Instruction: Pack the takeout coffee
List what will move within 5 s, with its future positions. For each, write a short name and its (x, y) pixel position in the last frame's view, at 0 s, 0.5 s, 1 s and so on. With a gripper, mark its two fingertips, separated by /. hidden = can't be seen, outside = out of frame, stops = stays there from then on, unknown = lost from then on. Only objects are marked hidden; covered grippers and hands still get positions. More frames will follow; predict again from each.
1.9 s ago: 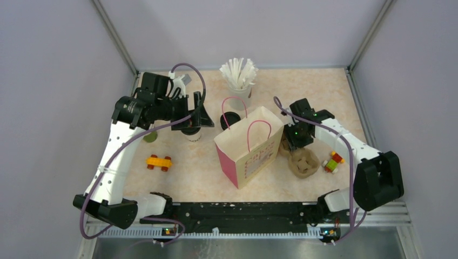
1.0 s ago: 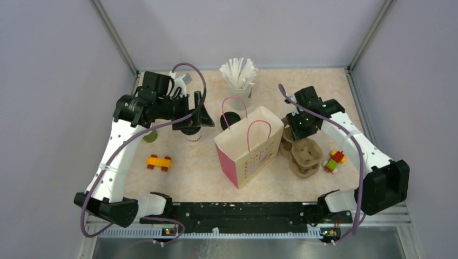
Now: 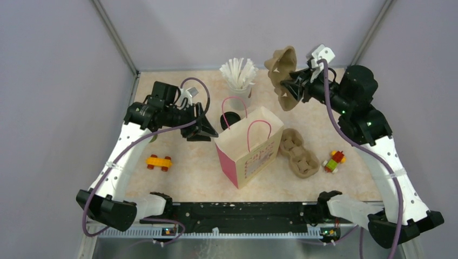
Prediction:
paper bag with pink handles: (248, 147) (249, 147) (252, 151) (254, 153) stops
brown cardboard cup carrier: (283, 78) (263, 100) (257, 118) (255, 126) (255, 127) (253, 137) (254, 139) (254, 142) (255, 146) (255, 148) (255, 150)
robot's left gripper: (212, 139)/(218, 135) (217, 135)/(220, 133) (216, 116)/(222, 113) (215, 143)/(222, 137) (223, 141)/(225, 139) (224, 132)/(224, 132) stops
robot's right gripper: (282, 80)/(288, 75) (262, 104)/(265, 97) (260, 122)/(262, 114) (255, 132)/(256, 124) (255, 130)/(256, 123) (249, 143)/(249, 135) (249, 139)/(250, 131) (253, 143)/(253, 136) (253, 146)/(253, 139) (256, 150)/(256, 143) (255, 154)/(254, 143)

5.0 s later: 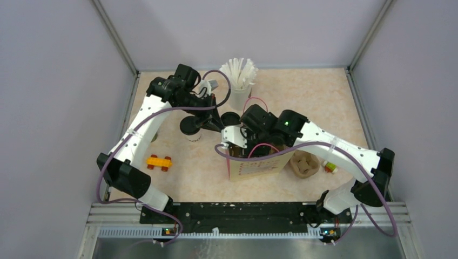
white coffee cup with black lid: (191, 129) (191, 129) (191, 129) (191, 129) (191, 129) (191, 129) (191, 132) (192, 136) (193, 145) (193, 164) (195, 167)
robot's left gripper: (225, 131)/(225, 131) (224, 132)/(225, 132) (205, 118)/(224, 112) (181, 119)/(203, 113) (172, 125)/(193, 119) (177, 121)/(197, 119) (180, 121)/(199, 119) (182, 124)/(198, 123) (183, 137)/(200, 136) (183, 157)/(201, 156) (183, 157)/(204, 155)
robot's right gripper: (255, 154)/(254, 143) (256, 158)/(256, 146) (252, 144)/(253, 132) (254, 127)/(260, 114) (245, 112)/(265, 93) (249, 109)/(270, 91) (253, 108)/(274, 89) (252, 108)/(273, 88) (247, 104)/(268, 85) (241, 103)/(264, 86) (241, 103)/(264, 86)

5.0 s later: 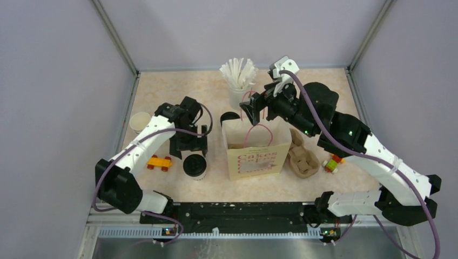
robot's left gripper: (183, 158)/(204, 156) (164, 92)/(187, 83) (103, 86)/(126, 74) (96, 87)/(121, 75) (98, 89)/(124, 77) (100, 89)/(126, 78) (103, 89)/(129, 79) (103, 89)/(129, 79) (102, 90)/(129, 80) stops
robot's right gripper: (241, 103)/(264, 86) (206, 121)/(223, 102) (190, 152)/(198, 132) (192, 167)/(200, 147) (192, 171)/(200, 150) (192, 175)/(199, 154) (191, 174)/(198, 154) stops

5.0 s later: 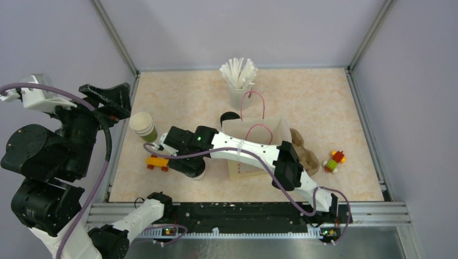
white coffee cup with black lid: (195, 167) (187, 133) (215, 89) (259, 90) (271, 110) (261, 121) (256, 126) (260, 123) (253, 139) (249, 150) (247, 154)
robot's left gripper: (100, 92)/(127, 82) (103, 92)/(128, 82) (128, 97)/(150, 90) (194, 118)/(205, 113) (220, 129)/(229, 125) (229, 129)/(229, 129) (232, 127)/(232, 127) (231, 127)/(231, 127) (231, 126)/(231, 126) (223, 126)/(231, 129) (220, 133)/(225, 134)
robot's right gripper: (189, 173)/(196, 156) (181, 148)/(192, 132) (215, 92)/(235, 82) (263, 95)/(284, 88) (273, 116)/(293, 106) (260, 128)/(277, 115) (255, 136)/(270, 119) (263, 130)/(278, 113) (255, 150)/(267, 131) (248, 157)/(256, 137) (247, 164)/(254, 143)

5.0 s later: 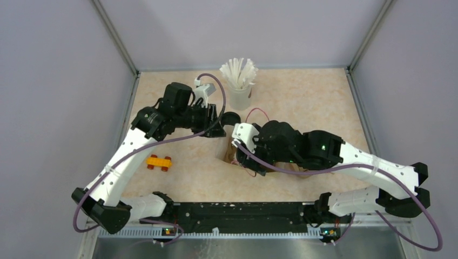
robot's left gripper: (220, 133)/(226, 134) (222, 137)/(223, 137) (223, 134)/(223, 134) (216, 127)/(226, 131) (217, 121)/(228, 126) (226, 128)/(227, 129) (223, 122)/(223, 122) (214, 133)/(222, 136) (209, 143)/(220, 146) (212, 149)/(223, 151) (215, 151)/(222, 152)
robot's right gripper: (247, 163)/(254, 143) (244, 161)/(251, 141) (239, 153)/(245, 133) (242, 159)/(247, 139) (245, 161)/(250, 142) (247, 162)/(252, 142) (246, 150)/(251, 129) (248, 161)/(251, 141) (245, 162)/(249, 142) (240, 160)/(244, 141) (236, 158)/(241, 139)

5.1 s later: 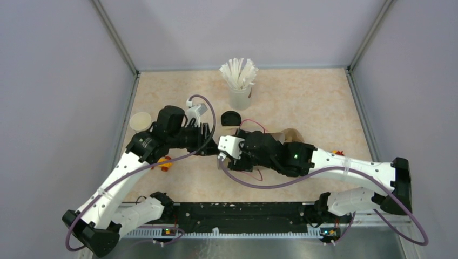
robot's left gripper: (216, 151)/(221, 151) (222, 150)/(222, 150) (222, 150)/(222, 150) (223, 151)/(223, 151) (224, 149)/(224, 149) (225, 147)/(225, 147) (225, 147)/(225, 147) (225, 146)/(225, 146) (225, 146)/(225, 146) (220, 145)/(224, 146) (212, 146)/(223, 147)
robot's right gripper: (236, 158)/(241, 139) (238, 160)/(241, 140) (236, 153)/(238, 134) (240, 155)/(241, 136) (237, 154)/(238, 136) (243, 155)/(244, 137) (243, 151)/(245, 133) (251, 146)/(254, 128) (251, 145)/(254, 128) (243, 151)/(246, 133) (240, 157)/(243, 139)

